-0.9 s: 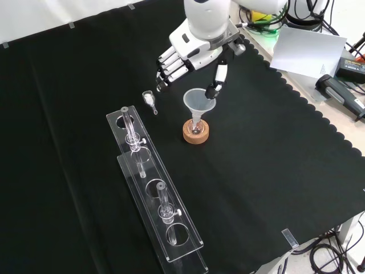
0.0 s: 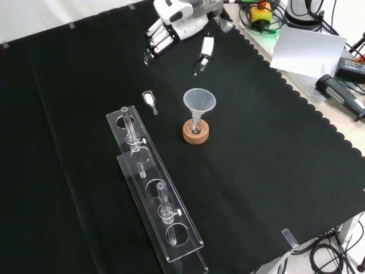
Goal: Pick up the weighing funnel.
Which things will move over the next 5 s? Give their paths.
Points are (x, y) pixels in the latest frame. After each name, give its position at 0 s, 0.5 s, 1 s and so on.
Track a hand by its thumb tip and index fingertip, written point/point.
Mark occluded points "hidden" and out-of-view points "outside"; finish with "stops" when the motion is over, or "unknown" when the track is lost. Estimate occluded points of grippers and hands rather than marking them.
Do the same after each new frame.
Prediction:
white five-fingered robot hand: (196, 73)/(147, 62) (182, 66)/(137, 57) (171, 64)/(130, 56) (169, 75)/(129, 70) (167, 87)/(129, 86) (168, 90)/(131, 91) (167, 90)/(132, 91) (166, 92)/(132, 93) (165, 97)/(131, 97) (163, 101)/(130, 102) (161, 99)/(129, 100)

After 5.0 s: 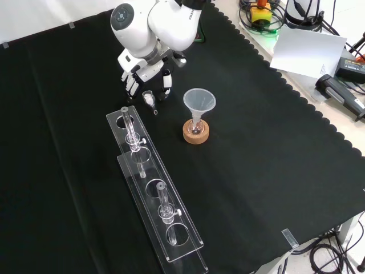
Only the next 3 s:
white five-fingered robot hand: (161, 99)/(129, 100) (159, 97)/(131, 98) (160, 100)/(133, 100) (158, 99)/(133, 99) (158, 99)/(135, 99) (159, 100)/(137, 100) (159, 100)/(139, 100)

